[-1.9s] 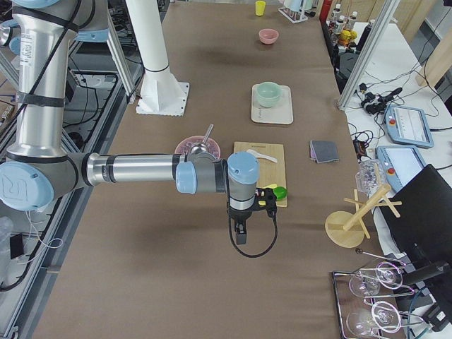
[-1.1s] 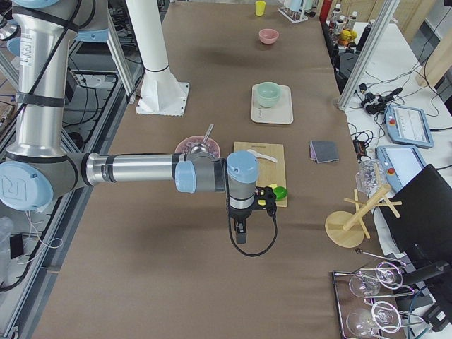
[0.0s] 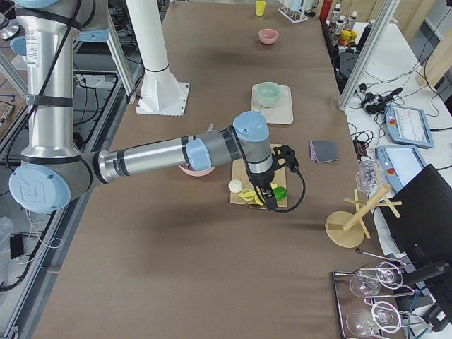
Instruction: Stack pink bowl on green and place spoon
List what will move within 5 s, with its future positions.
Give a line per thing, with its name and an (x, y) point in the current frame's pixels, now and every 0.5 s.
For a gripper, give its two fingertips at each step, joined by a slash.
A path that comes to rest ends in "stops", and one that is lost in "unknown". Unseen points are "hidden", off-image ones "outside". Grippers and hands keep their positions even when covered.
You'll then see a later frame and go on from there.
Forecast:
small pink bowl: (268, 36) (268, 36) (268, 36) (268, 36) (268, 36) (268, 37) (268, 44) (268, 50) (267, 63) (266, 78) (269, 85)
robot's left gripper: outside outside/(268, 1) (270, 12)/(267, 19) (268, 23)/(265, 30) (267, 28)/(265, 32) (265, 32)/(265, 33) (267, 33)/(267, 34) (266, 45)/(266, 45) (262, 64)/(262, 64) (261, 75)/(261, 75) (266, 81)/(266, 81)
robot's right gripper: (264, 188)/(273, 209) (262, 196)/(271, 218) (261, 191)/(267, 212) (260, 189)/(266, 210) stops

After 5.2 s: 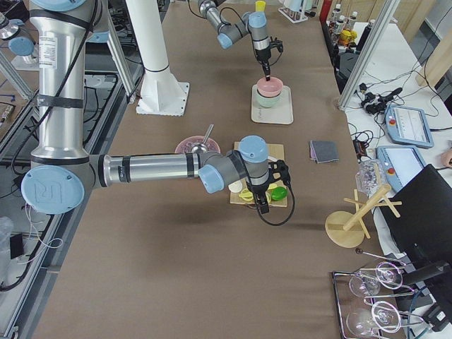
robot's left gripper: (266, 82)/(266, 82) (266, 83)/(266, 83) (266, 83)/(266, 84) (265, 84)/(265, 84) (264, 83)/(265, 85) (263, 72)/(264, 78) (262, 39)/(261, 46) (268, 11)/(264, 18) outside/(266, 5) stops
robot's right gripper: (257, 190)/(263, 210) (257, 190)/(263, 210) (257, 190)/(263, 211) (257, 190)/(263, 211) (257, 190)/(263, 211) (257, 190)/(263, 210) (259, 175)/(262, 195) (263, 159)/(263, 176) (266, 152)/(263, 167) (268, 153)/(265, 166) (268, 157)/(267, 160)

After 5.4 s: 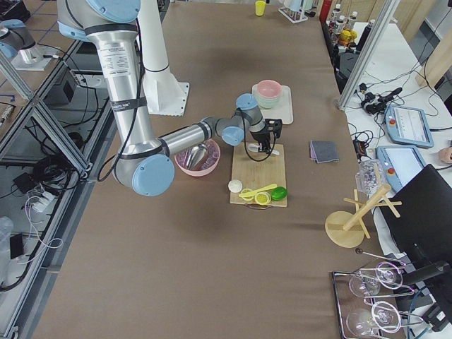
white spoon: (262, 149) (266, 120) (270, 90) (271, 84) (270, 86) (270, 89) (271, 91) (273, 93) stops
robot's left gripper: outside/(264, 5) outside/(264, 5) outside/(264, 5) outside/(264, 5) outside/(264, 5) outside/(264, 5) outside/(264, 5) outside/(264, 5) (266, 1)/(263, 7) outside/(253, 3) outside/(246, 0)
robot's right gripper: (270, 150)/(269, 153) (274, 109)/(273, 112) (279, 89)/(278, 91) (278, 88)/(277, 90) (276, 91)/(275, 93) (276, 91)/(275, 92) (277, 91)/(275, 93) (279, 85)/(275, 94) (284, 90)/(281, 100) (288, 104)/(289, 116) (291, 132)/(295, 147)

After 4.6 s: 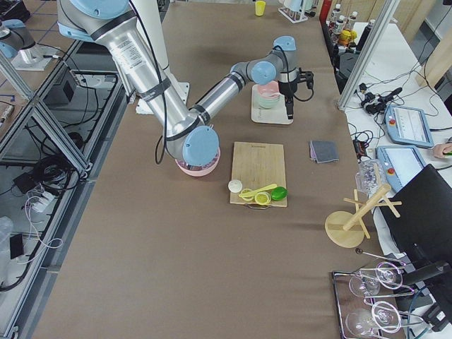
robot's left gripper: outside/(250, 2) outside outside stops
robot's right gripper: (289, 107)/(290, 119) (290, 143)/(295, 159) (260, 202)/(266, 224) (226, 235)/(226, 261) (223, 235)/(223, 261) (224, 230)/(224, 257) (226, 225)/(226, 251) stops

